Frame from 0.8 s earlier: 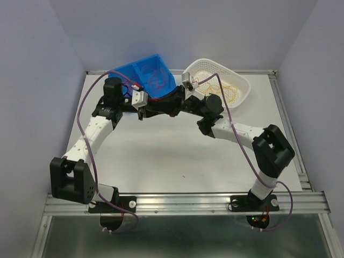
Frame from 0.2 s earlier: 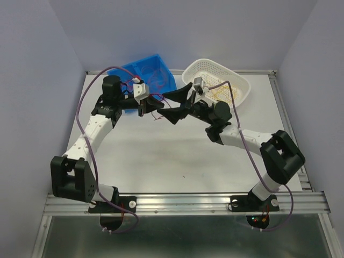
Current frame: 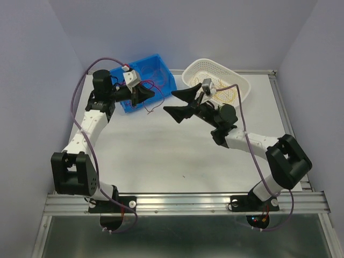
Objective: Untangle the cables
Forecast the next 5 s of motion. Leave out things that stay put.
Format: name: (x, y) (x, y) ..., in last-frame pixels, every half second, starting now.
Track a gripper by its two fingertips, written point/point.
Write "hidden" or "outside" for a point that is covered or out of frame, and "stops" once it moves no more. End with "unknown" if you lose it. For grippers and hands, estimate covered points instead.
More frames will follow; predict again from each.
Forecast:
thin red cable: (152, 95) (137, 76) (127, 69) (127, 71) (129, 77) (128, 83) (127, 86) stops
robot's left gripper: (155, 94)/(155, 94) (138, 70)/(138, 70) (130, 67)/(130, 67) (129, 67)/(129, 67) (132, 72)/(132, 72) (125, 79)/(132, 78) (114, 74)/(126, 70) (109, 76)/(121, 73) (115, 73)/(118, 72) (124, 77)/(126, 76) (107, 66)/(124, 65)
robot's right gripper: (164, 105)/(171, 91) (178, 113)/(188, 100) (184, 121)/(194, 109) (185, 124)/(195, 113) (185, 126)/(194, 116) (182, 129)/(190, 120) (177, 128)/(185, 119) (178, 127)/(186, 118) (178, 127)/(186, 118) (180, 126)/(188, 117) (189, 126)/(200, 118)

